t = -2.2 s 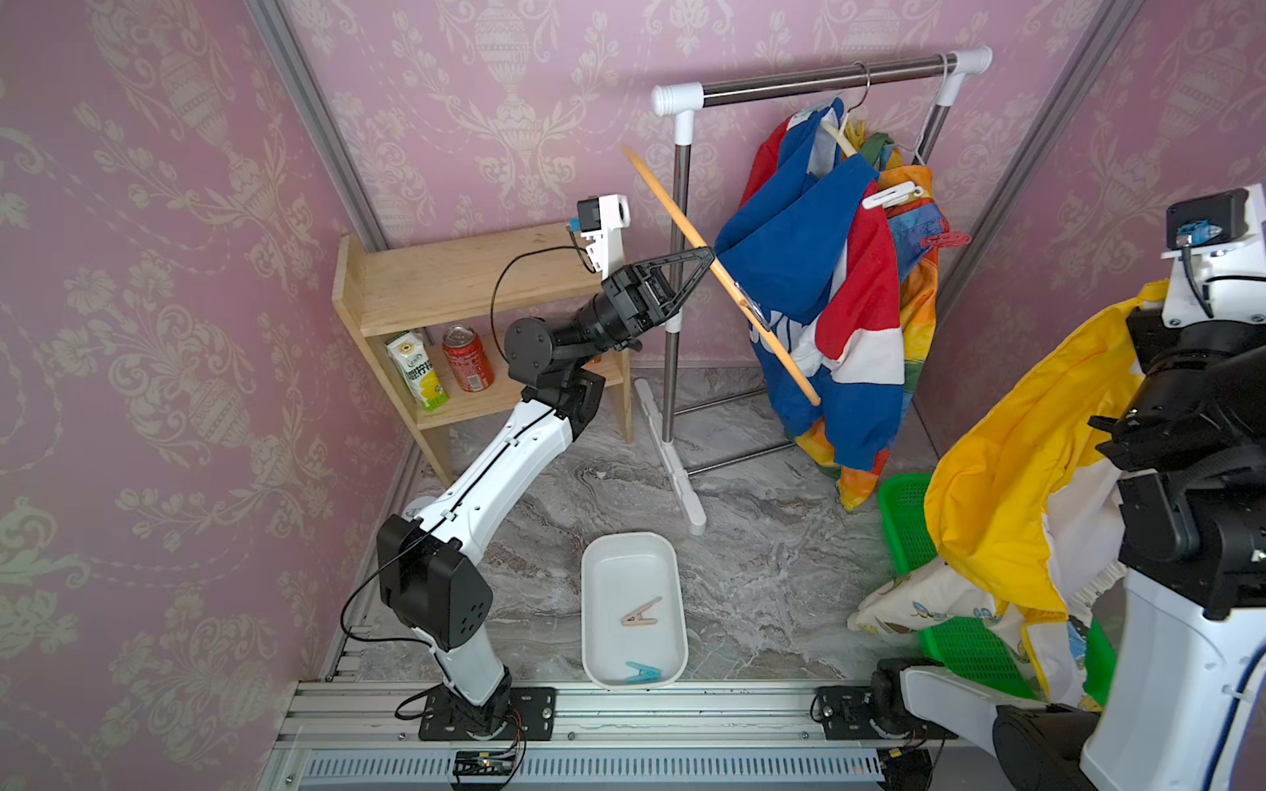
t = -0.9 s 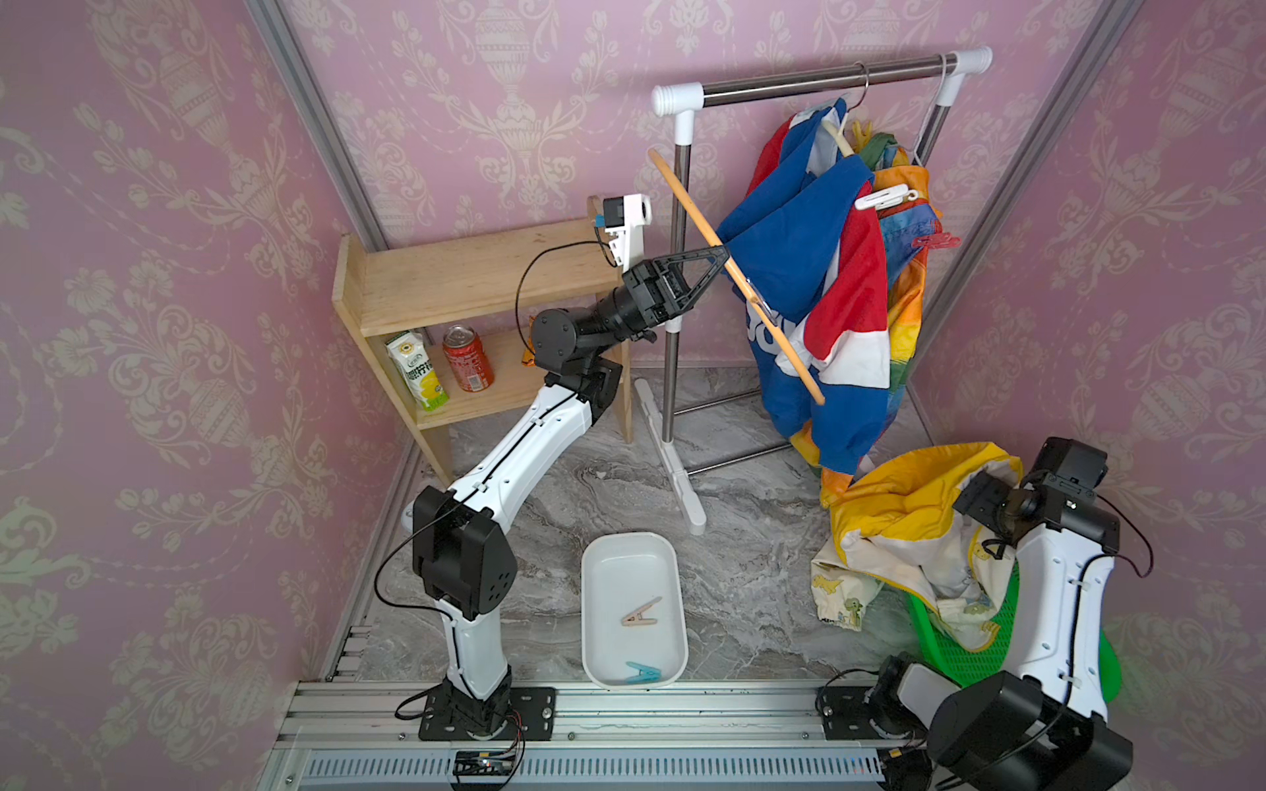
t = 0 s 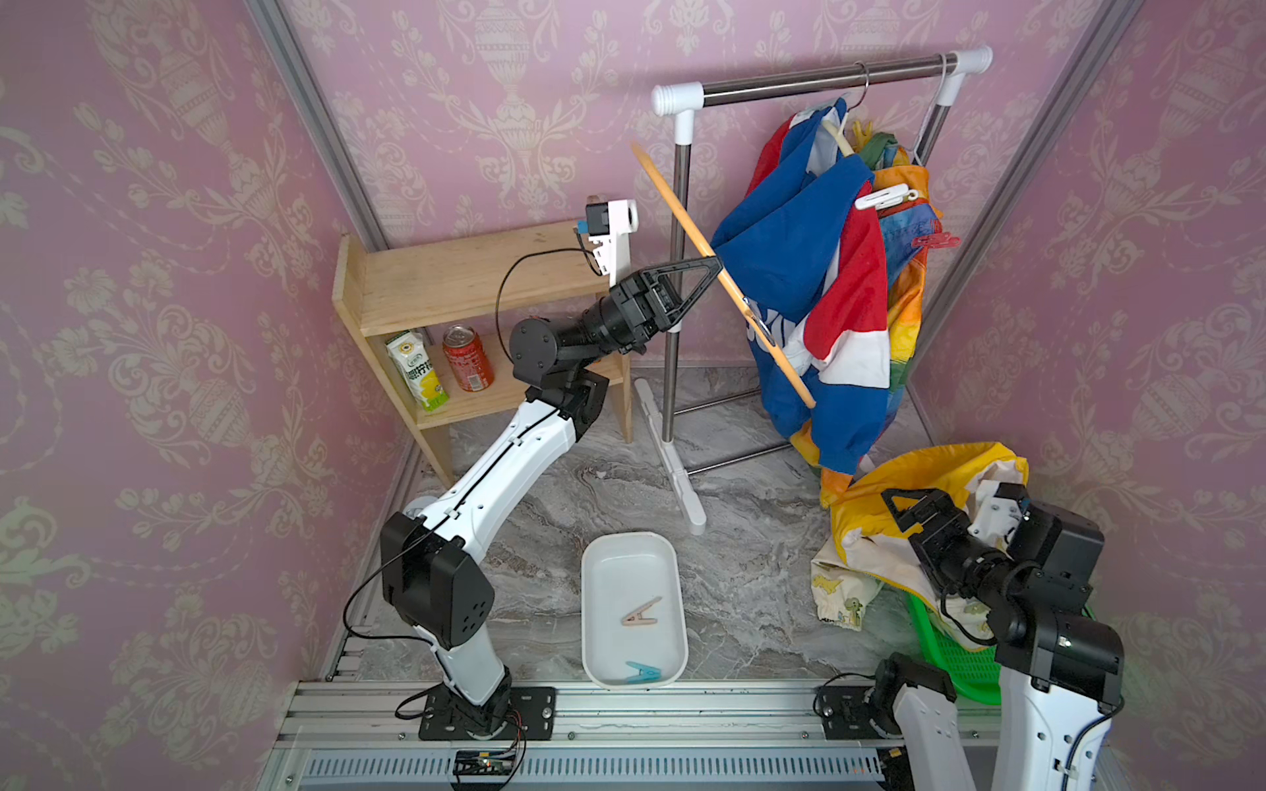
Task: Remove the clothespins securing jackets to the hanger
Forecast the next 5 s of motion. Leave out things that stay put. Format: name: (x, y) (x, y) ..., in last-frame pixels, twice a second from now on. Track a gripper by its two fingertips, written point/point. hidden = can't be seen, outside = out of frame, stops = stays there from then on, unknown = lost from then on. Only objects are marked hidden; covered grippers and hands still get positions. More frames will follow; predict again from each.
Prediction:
orange plastic hanger: (724, 277) (745, 281) (759, 267) (769, 261) (777, 265) (785, 269) (765, 266) (759, 269) (758, 265) (756, 263) (750, 273)
yellow and cream jacket: (920, 536) (923, 530) (928, 524) (937, 528) (948, 539) (959, 550) stops
robot's left gripper: (720, 262)/(719, 263) (740, 271)/(739, 271) (752, 237)/(751, 238) (751, 235)/(750, 235) (764, 247)/(763, 247) (781, 251)/(780, 251) (771, 255)/(771, 256) (774, 279)/(774, 280) (772, 270)/(772, 271) stops
robot's right gripper: (885, 488)/(909, 527) (815, 550)/(863, 580) (812, 574)/(862, 600) (815, 580)/(834, 588) (877, 492)/(878, 493) (1014, 504)/(1015, 505) (942, 561)/(943, 562) (941, 549)/(955, 567) (992, 472)/(1031, 527) (945, 455)/(979, 500) (949, 499)/(963, 513)

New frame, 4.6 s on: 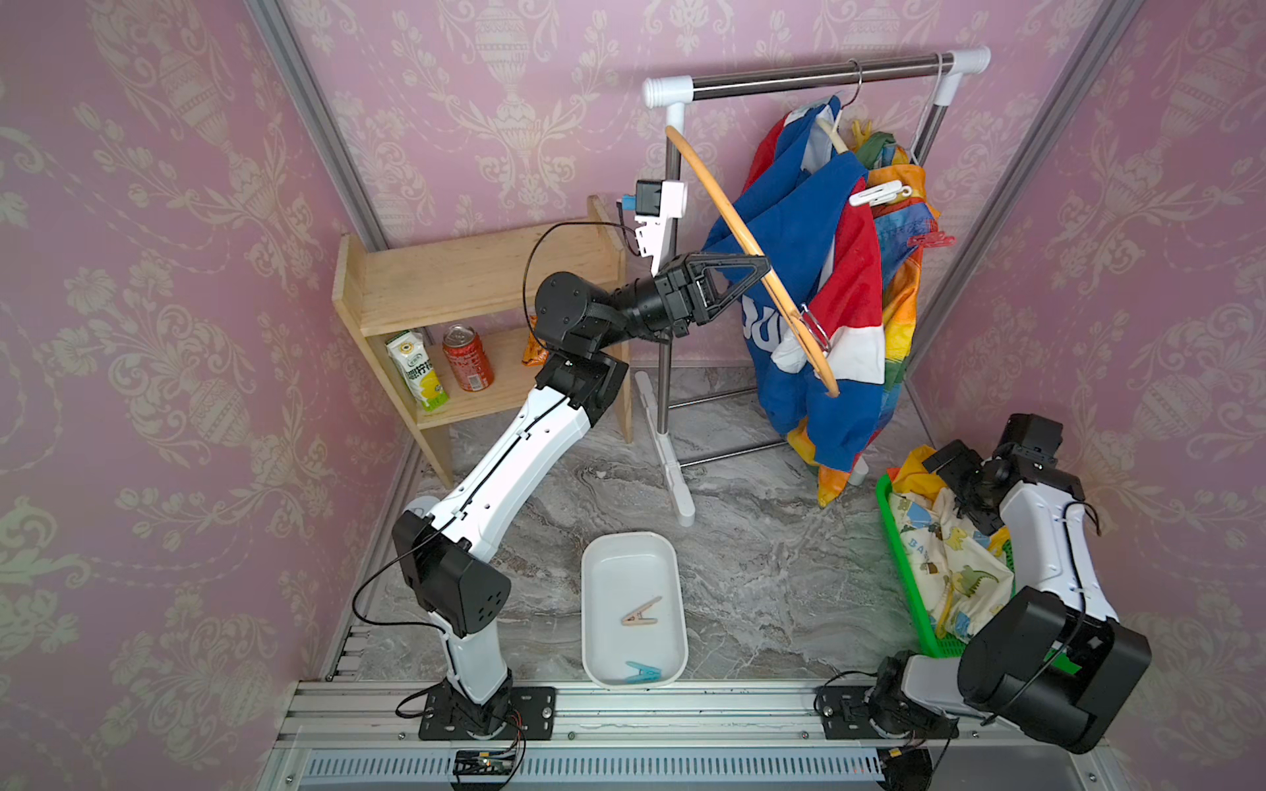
orange plastic hanger: (756, 263) (749, 276) (735, 273) (724, 272) (730, 292) (750, 322) (763, 334) (768, 337) (773, 333) (775, 322) (774, 300)
robot's left gripper: (767, 262)/(767, 263) (766, 269)/(766, 270) (743, 271)/(744, 273) (738, 269)/(738, 270) (740, 275)/(740, 276) (763, 313)/(764, 312) (778, 313)/(779, 313) (783, 308)/(784, 308) (794, 302)/(795, 301) (768, 290)/(789, 279) (729, 276)/(759, 286)
robot's right gripper: (935, 458)/(972, 501) (969, 510)/(972, 512) (965, 555)/(966, 557) (958, 547)/(986, 568) (983, 440)/(1038, 483) (872, 418)/(919, 416) (768, 431)/(810, 411) (786, 409)/(797, 405) (795, 411)/(801, 408) (813, 395)/(819, 393) (769, 376)/(774, 374)

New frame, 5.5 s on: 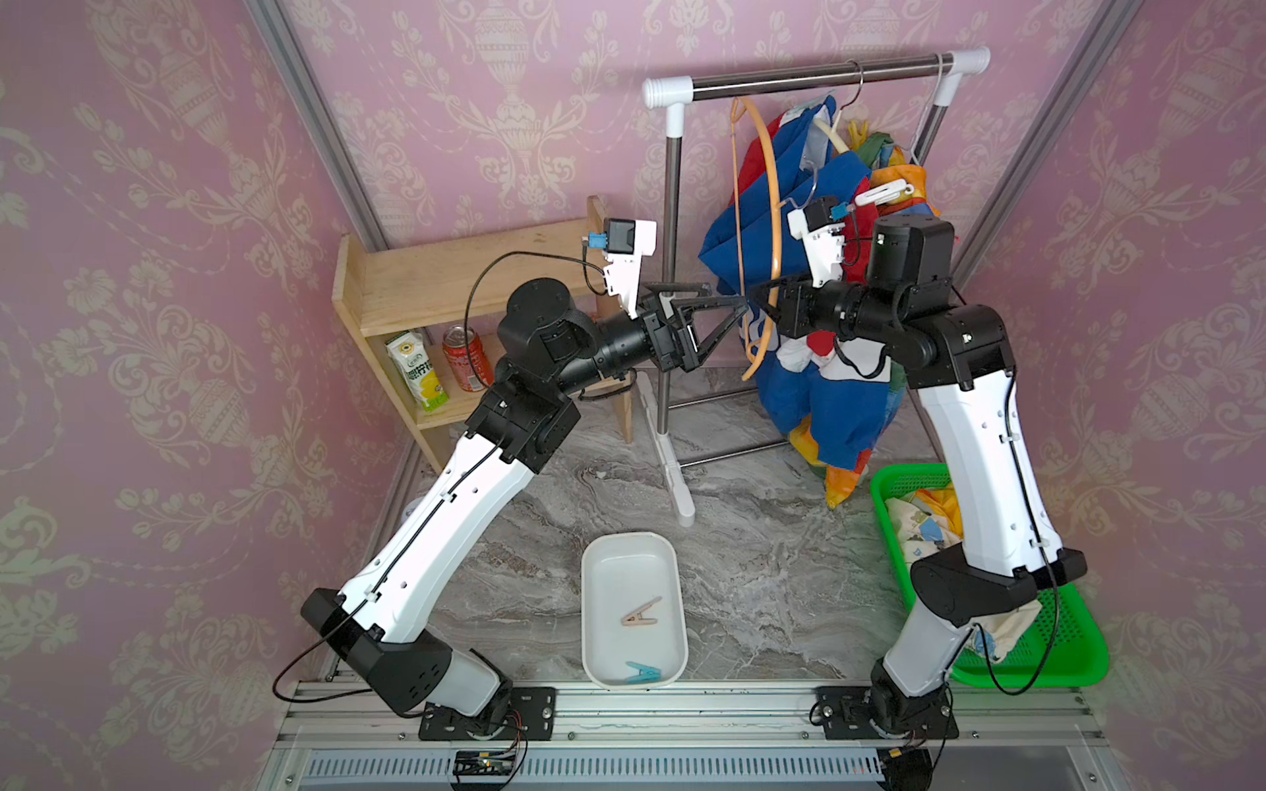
orange plastic hanger: (758, 237) (754, 196) (760, 174) (786, 219) (785, 224) (773, 288) (773, 280) (767, 265) (741, 256) (736, 248) (732, 241)
robot's left gripper: (710, 290)/(745, 304) (698, 297)/(739, 311) (714, 324)/(757, 343) (719, 316)/(755, 335) (704, 305)/(743, 327) (731, 258)/(765, 269) (754, 276)/(776, 279) (770, 278)/(773, 278) (759, 264)/(762, 264) (751, 234)/(755, 233) (749, 235)/(753, 233)
robot's right gripper: (750, 290)/(754, 289) (737, 240)/(741, 239) (737, 237)/(741, 236) (752, 246)/(754, 245) (744, 273)/(746, 272) (742, 342)/(743, 340) (739, 343)/(741, 342) (733, 342)/(734, 341) (757, 370)/(780, 352) (725, 422)/(753, 410) (743, 380)/(770, 374)

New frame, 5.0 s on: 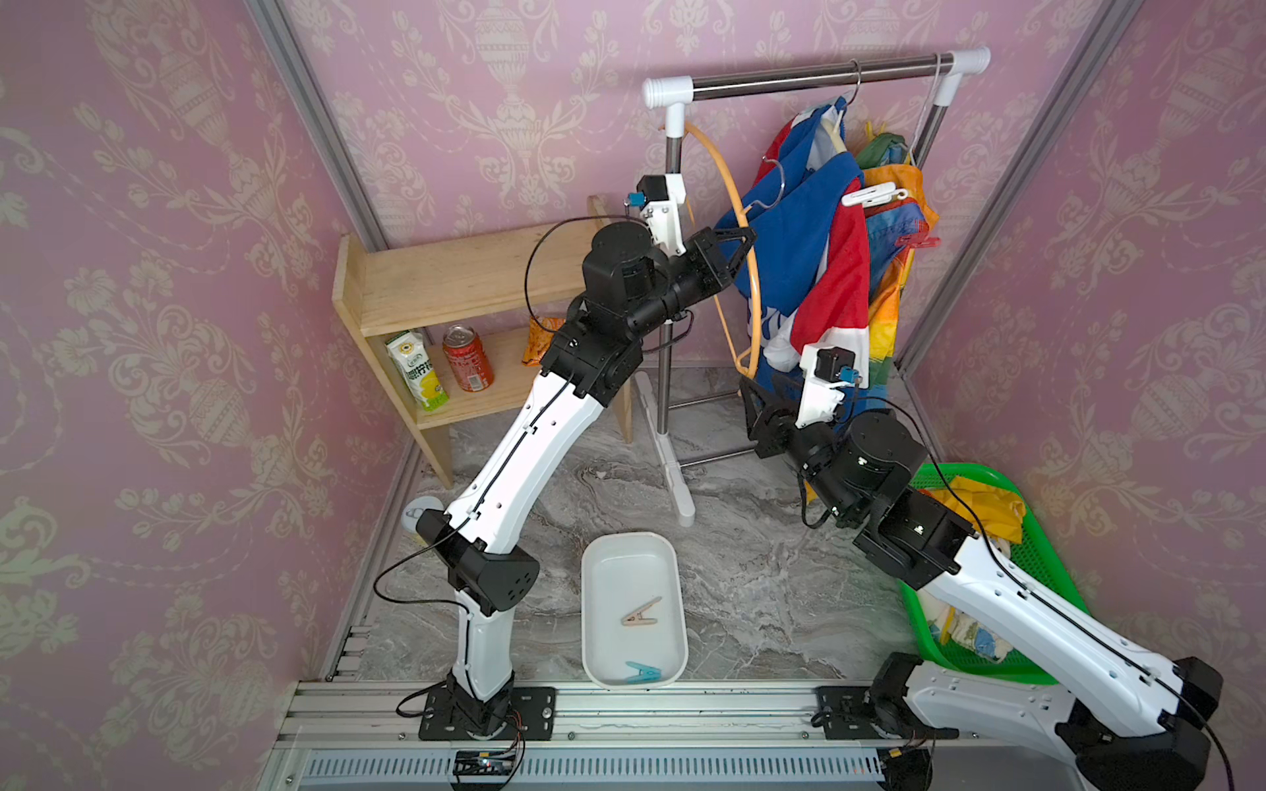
orange plastic hanger: (732, 241) (728, 230) (723, 216) (720, 186) (704, 162) (685, 164) (695, 187) (711, 206) (719, 210) (712, 205) (712, 202)
robot's left gripper: (749, 235)/(753, 233) (752, 222)/(755, 220) (749, 215)/(753, 212) (735, 222)/(774, 194) (704, 253)/(749, 241) (656, 259)/(707, 259) (644, 270)/(697, 270) (642, 269)/(694, 269) (654, 271)/(706, 272) (650, 290)/(709, 296) (641, 285)/(703, 296)
robot's right gripper: (743, 380)/(770, 374) (750, 355)/(761, 354) (747, 348)/(754, 346) (760, 306)/(767, 304) (745, 273)/(752, 271) (730, 278)/(736, 276) (720, 293)/(732, 289) (738, 319)/(780, 306) (854, 319)/(916, 307) (879, 245)/(951, 242) (839, 267)/(893, 268)

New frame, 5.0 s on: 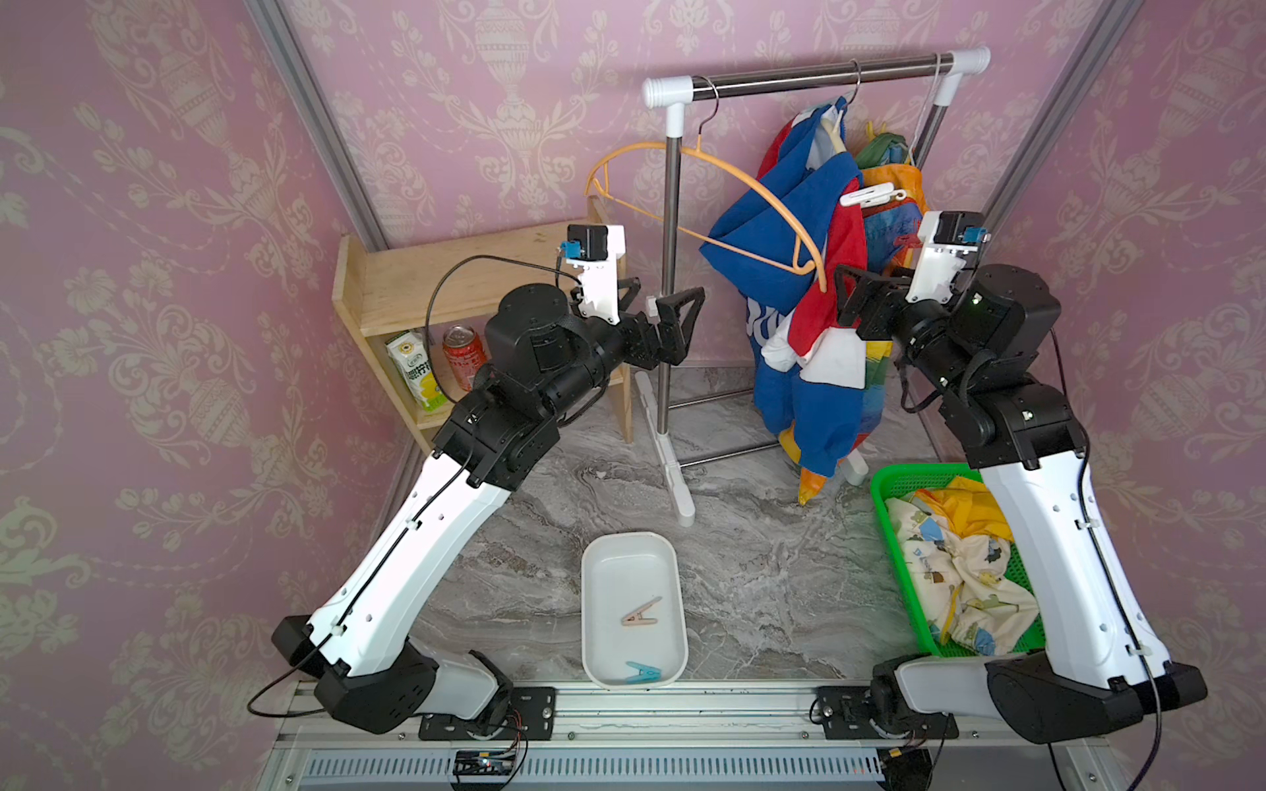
orange plastic hanger: (712, 202) (711, 203) (711, 205) (714, 210) (718, 223) (752, 282) (800, 334) (741, 282) (740, 272) (728, 265) (720, 255)
blue, red and white jacket: (801, 283) (795, 279) (790, 273) (792, 268) (803, 278) (838, 314) (861, 342) (817, 308) (823, 305) (830, 356) (835, 387)
rainbow jacket: (874, 308) (869, 310) (865, 313) (863, 316) (870, 324) (907, 356) (944, 383) (886, 353) (888, 352) (906, 348) (911, 338)
metal clothes rack: (789, 263) (789, 263) (789, 263) (789, 263) (793, 269) (816, 289) (831, 302) (805, 297) (799, 293) (801, 293) (809, 286)
white clothespin: (872, 196) (864, 198) (857, 200) (857, 201) (870, 212) (918, 250) (948, 277) (895, 235) (908, 233) (920, 289) (924, 321)
red clothespin: (918, 241) hidden hidden hidden hidden hidden hidden hidden hidden (963, 275) (960, 271)
cream hanger: (835, 136) (832, 135) (833, 134) (838, 135) (847, 143) (886, 170) (911, 189) (866, 159) (872, 152) (876, 208) (878, 241)
robot's left gripper: (641, 285)/(703, 296) (638, 283)/(699, 294) (634, 283)/(695, 292) (628, 282)/(690, 291) (630, 284)/(691, 291) (626, 282)/(686, 292) (656, 263)/(711, 273) (650, 280)/(706, 290) (636, 283)/(694, 292) (655, 315)/(703, 323) (690, 284)/(714, 288)
robot's right gripper: (839, 267)/(893, 268) (839, 203)/(889, 207) (819, 206)/(851, 206) (824, 215)/(831, 215) (835, 219)/(842, 218) (880, 268)/(888, 267) (908, 300)/(915, 299) (851, 252)/(858, 251) (860, 243)/(866, 242) (880, 306)/(886, 305) (874, 333)/(880, 332)

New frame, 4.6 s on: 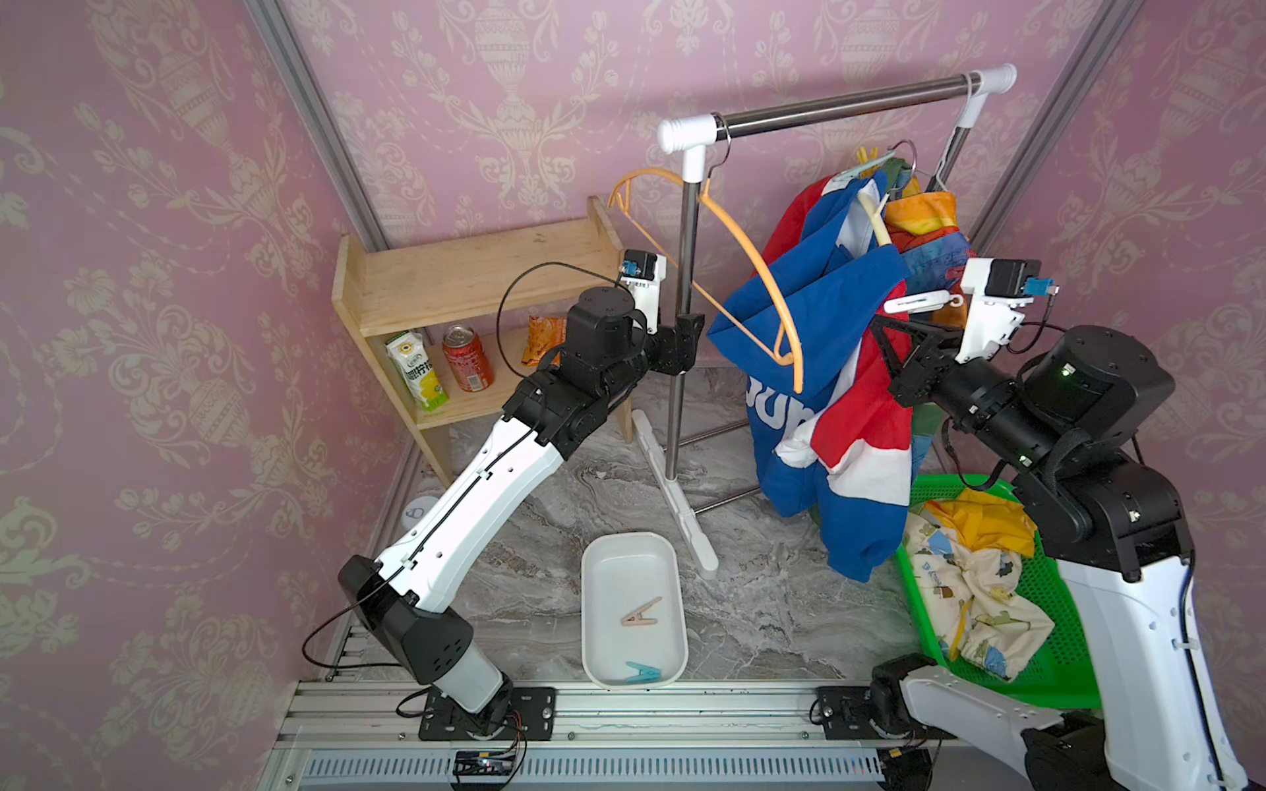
orange plastic hanger: (724, 263) (718, 253) (713, 242) (717, 228) (729, 224) (741, 219) (749, 218) (746, 222) (747, 227) (745, 227) (736, 230)
blue, red and white jacket: (831, 368) (836, 392) (840, 416) (841, 437) (831, 455) (821, 473) (813, 498) (796, 503) (779, 484) (770, 473) (747, 460)
rainbow jacket: (910, 346) (912, 336) (913, 325) (913, 320) (907, 320) (902, 320) (897, 320) stops
metal clothes rack: (801, 293) (811, 284) (820, 275) stops
white clothespin: (922, 303) (925, 326) (928, 349) (933, 372) (919, 392) (905, 413) (885, 435) (851, 428) (826, 408) (814, 404) (791, 413)
cream hanger: (876, 221) (879, 246) (881, 271) (883, 293) (864, 317) (846, 341) (826, 370) (797, 374) (774, 362) (759, 357) (741, 356)
robot's left gripper: (661, 313)/(703, 321) (697, 273)/(720, 277) (680, 261)/(714, 267) (655, 266)/(713, 283) (617, 278)/(678, 308) (569, 295)/(630, 293) (725, 379)/(758, 359) (771, 372)/(796, 351) (778, 365)/(800, 349) (763, 352)/(780, 341) (769, 347)/(772, 344)
robot's right gripper: (876, 318)/(882, 318) (876, 335)/(881, 334) (883, 357)/(888, 356) (888, 387)/(893, 387) (875, 396)/(880, 396) (860, 429)/(865, 428) (845, 461)/(850, 459) (815, 448)/(820, 447) (799, 424)/(804, 421) (781, 426)/(786, 424) (770, 432)/(775, 430)

